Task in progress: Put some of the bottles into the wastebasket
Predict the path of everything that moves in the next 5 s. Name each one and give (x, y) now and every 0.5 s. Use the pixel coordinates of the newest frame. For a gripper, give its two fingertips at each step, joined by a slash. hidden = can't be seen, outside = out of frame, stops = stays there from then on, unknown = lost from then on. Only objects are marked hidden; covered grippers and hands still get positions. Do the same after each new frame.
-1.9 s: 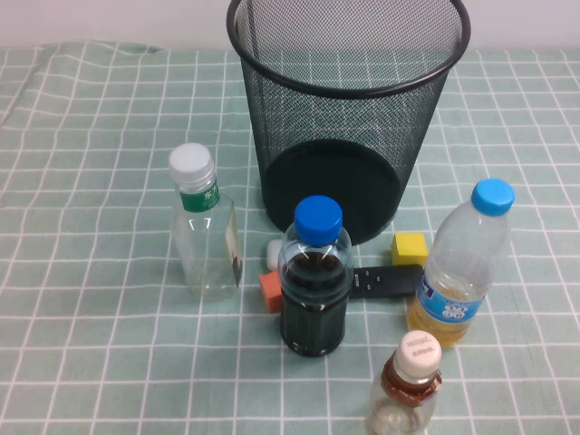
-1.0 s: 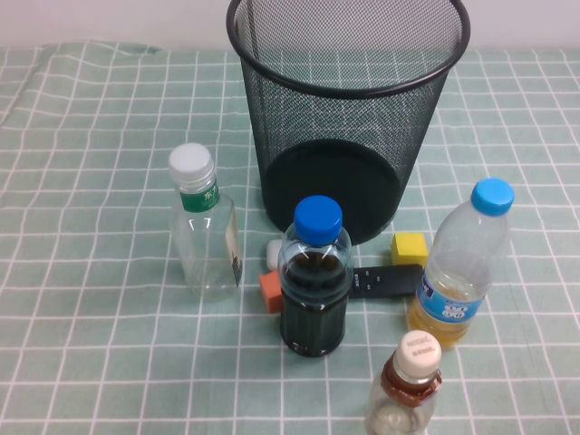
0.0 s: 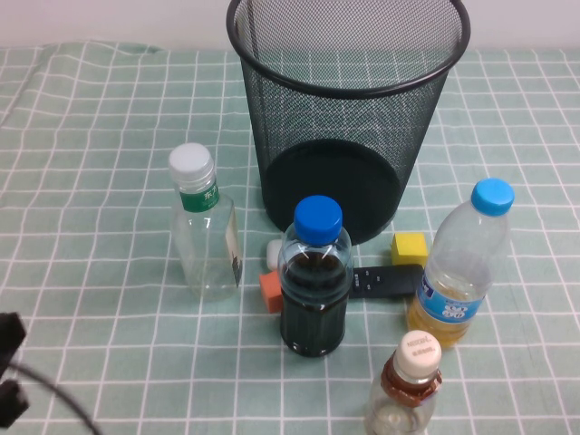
clear bottle with green label and white cap: (206, 226) (206, 226) (206, 226) (206, 226) (202, 224) (181, 215) (160, 207) (227, 136) (294, 64) (323, 55) (313, 102)
left gripper: (15, 315)/(24, 328) (164, 223)/(174, 231) (163, 196)/(190, 207) (154, 153)/(233, 176) (170, 129)/(243, 148) (175, 123)/(232, 142) (181, 118)/(222, 135) outside outside outside (331, 13)/(355, 13)

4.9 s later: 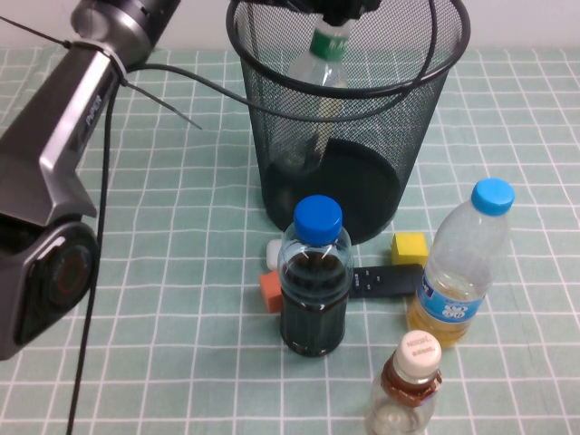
clear bottle with green label and white cap: (312, 100) (316, 109) (329, 136) (339, 159) stops
left gripper: (331, 13)/(355, 13) outside outside (49, 54)/(62, 69) (61, 233)/(75, 243) outside outside outside outside outside outside

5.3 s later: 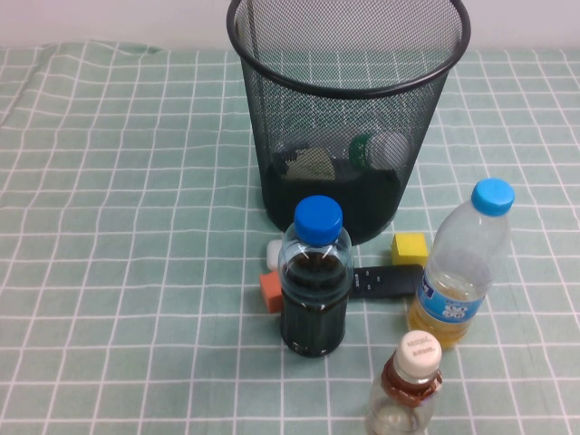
small bottle with brown label and cream cap: (404, 391) (404, 391) (404, 391) (404, 391) (404, 391) (404, 391) (405, 389) (408, 382) (382, 234) (357, 85) (344, 56)
right gripper: outside outside (469, 312)/(487, 292) (456, 388)/(501, 337) (417, 392)/(462, 342) (384, 378)/(428, 330) (359, 366)/(402, 326) (349, 349)/(394, 328) outside outside outside

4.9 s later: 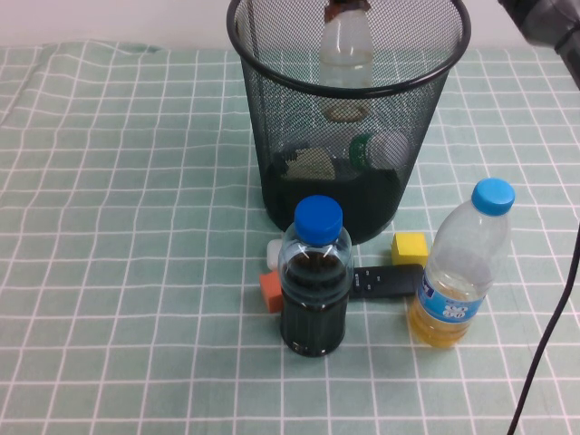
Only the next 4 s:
small bottle with brown label and cream cap: (346, 53) (333, 70) stops

